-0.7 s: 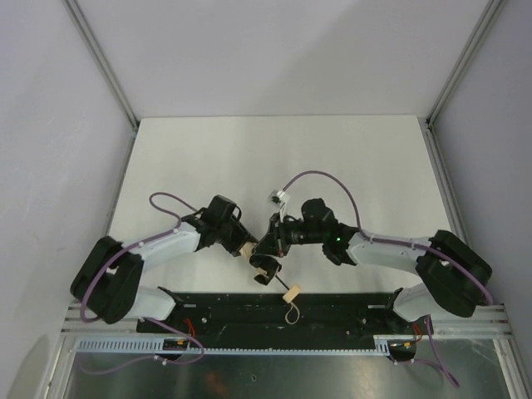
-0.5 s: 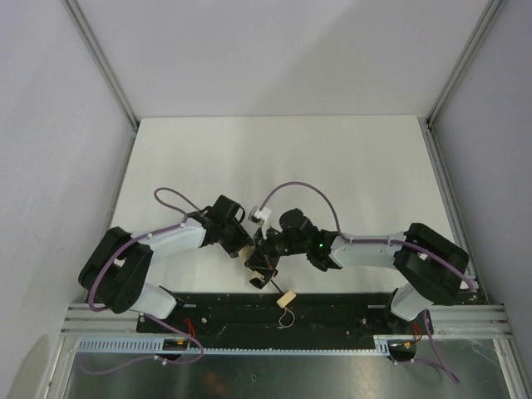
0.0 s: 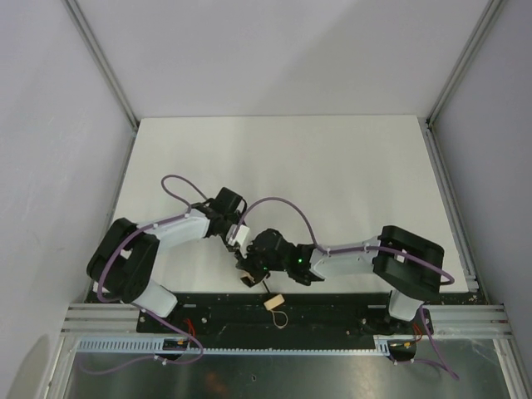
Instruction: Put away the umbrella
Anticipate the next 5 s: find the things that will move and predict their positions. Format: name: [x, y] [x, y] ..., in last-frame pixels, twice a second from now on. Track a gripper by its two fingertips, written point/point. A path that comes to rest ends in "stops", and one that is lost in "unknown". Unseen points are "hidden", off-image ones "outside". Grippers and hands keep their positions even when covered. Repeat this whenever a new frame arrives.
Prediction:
beige and black folded umbrella: [249, 268] [249, 268] [249, 267] [250, 266] [251, 266] [250, 265] [251, 258] [253, 252] [246, 260] [240, 248] [232, 203]
robot's left gripper: [246, 248]/[254, 243] [248, 249]/[256, 244] [247, 249]/[255, 244] [246, 249]/[253, 243] [244, 250]/[252, 244] [242, 251]/[250, 245] [238, 251]/[246, 245] [241, 245]/[249, 239] [244, 244]/[251, 238] [234, 249]/[242, 243] [219, 185]/[228, 184]
robot's right gripper: [236, 265]/[236, 265] [235, 259]/[235, 259] [233, 262]/[233, 261] [229, 266]/[233, 261] [231, 263]/[235, 260] [229, 263]/[230, 262] [226, 259]/[226, 259] [238, 255]/[238, 255] [240, 254]/[240, 254] [235, 242]/[250, 226] [276, 238]/[293, 227]

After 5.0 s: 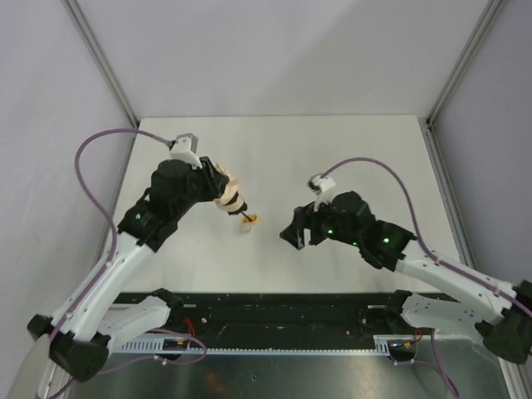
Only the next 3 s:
beige and black folded umbrella: [230, 196] [252, 231] [231, 204] [210, 174] [196, 160] [188, 154] [186, 154]
robot's left gripper: [218, 179]/[228, 178] [244, 217]/[254, 219] [224, 184]/[233, 184] [198, 159]/[204, 153] [181, 160]/[180, 139] [180, 170]/[179, 143] [286, 193]/[301, 187]
robot's right gripper: [281, 233]/[298, 223] [300, 230]/[316, 223] [301, 236]/[316, 228] [301, 242]/[316, 233] [302, 246]/[317, 237] [303, 238]/[320, 232] [359, 201]/[388, 201]

